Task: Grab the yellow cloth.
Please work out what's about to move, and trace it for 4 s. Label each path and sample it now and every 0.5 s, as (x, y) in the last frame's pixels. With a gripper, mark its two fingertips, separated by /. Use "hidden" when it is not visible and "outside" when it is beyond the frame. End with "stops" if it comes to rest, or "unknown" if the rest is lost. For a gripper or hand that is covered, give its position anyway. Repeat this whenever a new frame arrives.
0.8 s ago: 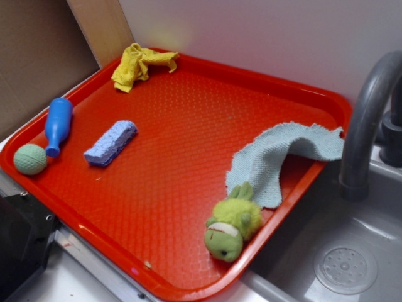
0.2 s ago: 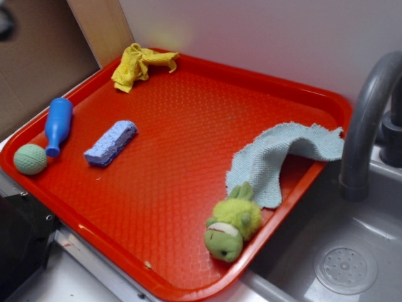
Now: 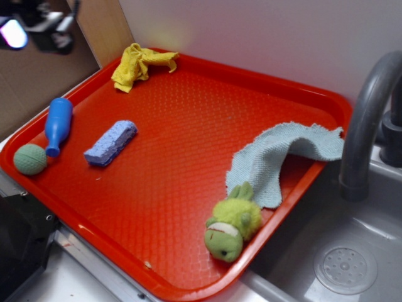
yellow cloth: (138, 65) (138, 65) (138, 65) (138, 65) (138, 65) (142, 63) (144, 64) (137, 45) (137, 28)
robot's right gripper: (29, 45)/(68, 49) (85, 65)/(122, 65) (118, 82)/(152, 85) (125, 83)/(159, 87) (123, 72)/(156, 78) (131, 61)/(163, 67) (141, 60)/(162, 66) (133, 38)/(144, 39) (141, 10)/(151, 12)

